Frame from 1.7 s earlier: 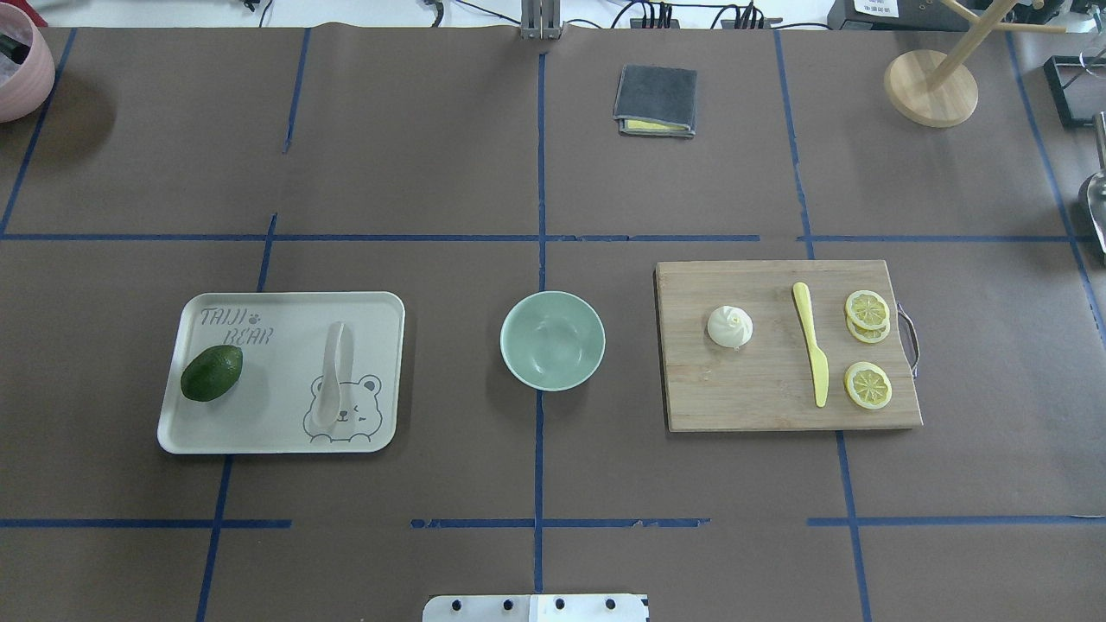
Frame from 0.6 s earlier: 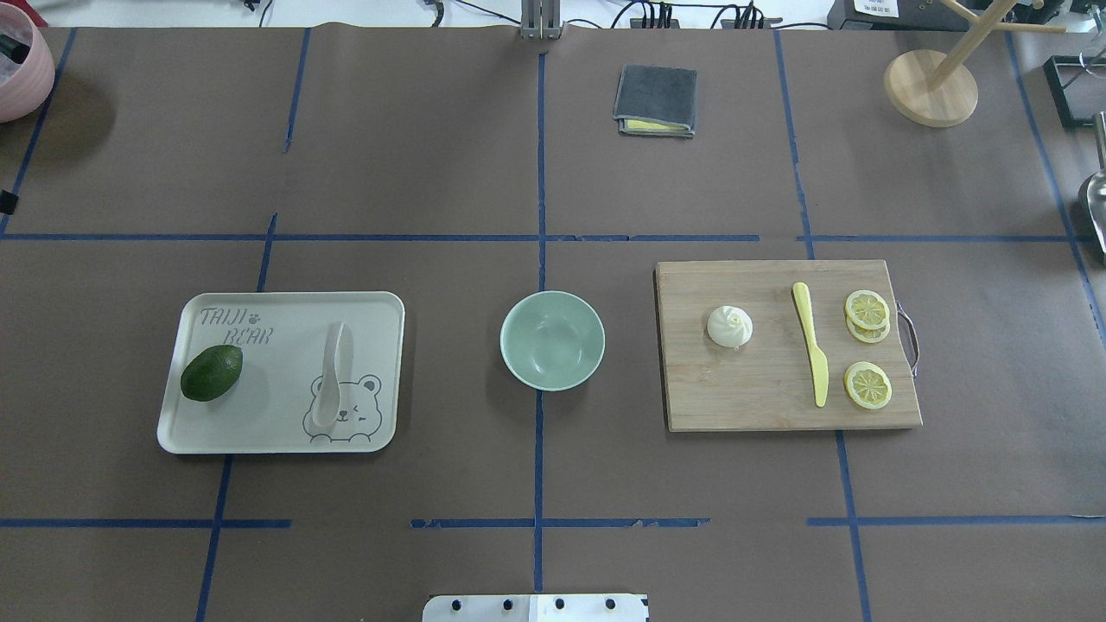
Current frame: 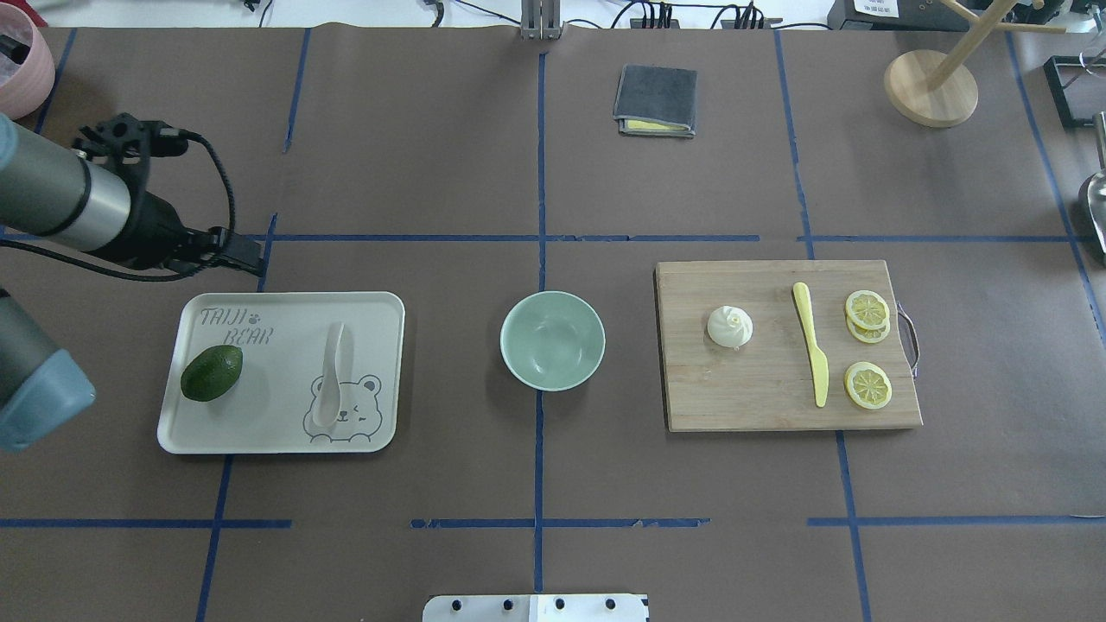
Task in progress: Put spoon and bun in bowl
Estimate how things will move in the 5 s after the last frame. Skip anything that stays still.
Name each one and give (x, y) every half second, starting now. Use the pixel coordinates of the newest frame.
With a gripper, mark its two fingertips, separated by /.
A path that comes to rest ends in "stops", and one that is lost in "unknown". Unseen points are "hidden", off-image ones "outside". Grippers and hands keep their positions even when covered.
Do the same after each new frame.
white soup spoon: (330, 378) (330, 378) (330, 378) (330, 378) (328, 379) (327, 378) (343, 361) (447, 322) (519, 310) (547, 318) (552, 324)
robot's left gripper: (190, 264)/(254, 268) (286, 313)/(347, 311) (299, 336)/(355, 335) (307, 348)/(358, 347) (318, 351)/(350, 350) (329, 352)/(340, 351) (346, 320)/(359, 319) (439, 279)/(450, 274) (499, 274)/(510, 268) (532, 290)/(543, 284) (517, 297)/(556, 274)
robot's right gripper: outside (1072, 176)/outside (1008, 178)/(1075, 187) (990, 180)/(1056, 191) (982, 178)/(1048, 190) (967, 176)/(1033, 189) (903, 181)/(969, 194) (795, 213)/(863, 226) (720, 259)/(786, 273) (700, 278)/(765, 290) (697, 292)/(761, 303)

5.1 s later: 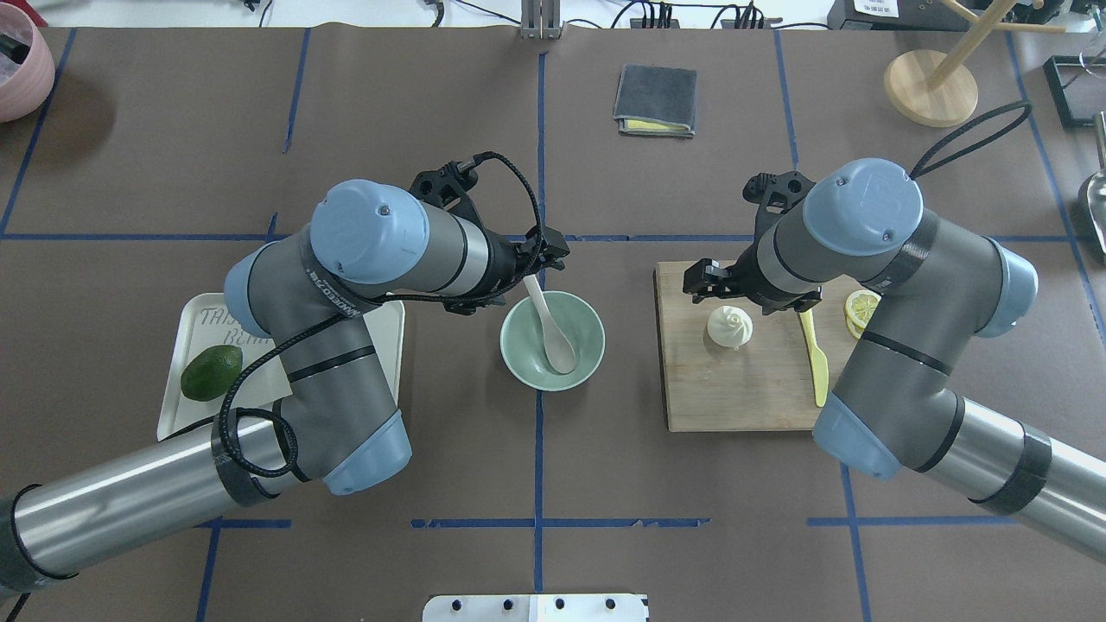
white steamed bun: (729, 327) (729, 327) (704, 313) (675, 299) (646, 284) (593, 303) (552, 335) (539, 359) stops
robot's left gripper: (508, 295)/(557, 267) (479, 291)/(536, 256) (469, 278)/(526, 242) (425, 261)/(484, 227) (295, 213)/(366, 197) (146, 179)/(224, 183) (32, 144)/(113, 168) outside/(36, 166) outside outside outside
robot's right gripper: (699, 296)/(762, 307) (705, 311)/(766, 320) (714, 318)/(749, 323) (718, 312)/(729, 314) (654, 269)/(663, 270) (583, 288)/(590, 289) (547, 303)/(579, 308) (530, 297)/(597, 307) (551, 274)/(618, 285) (693, 198)/(761, 201) (898, 148)/(963, 146)

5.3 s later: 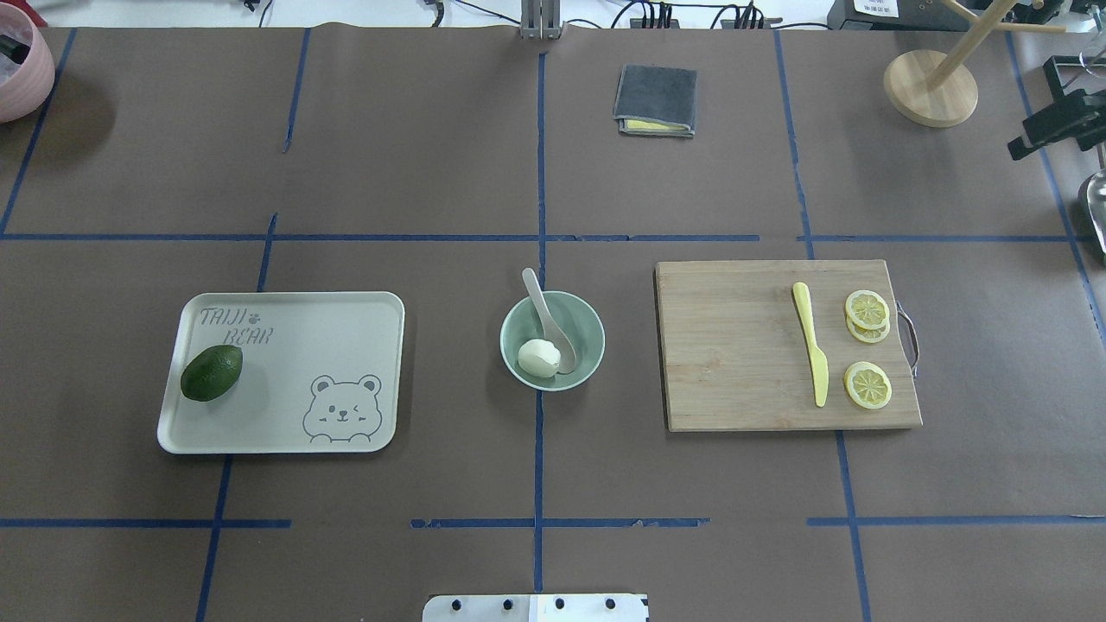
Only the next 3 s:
robot's right gripper: (1016, 154)/(1079, 145) outside outside outside outside stops

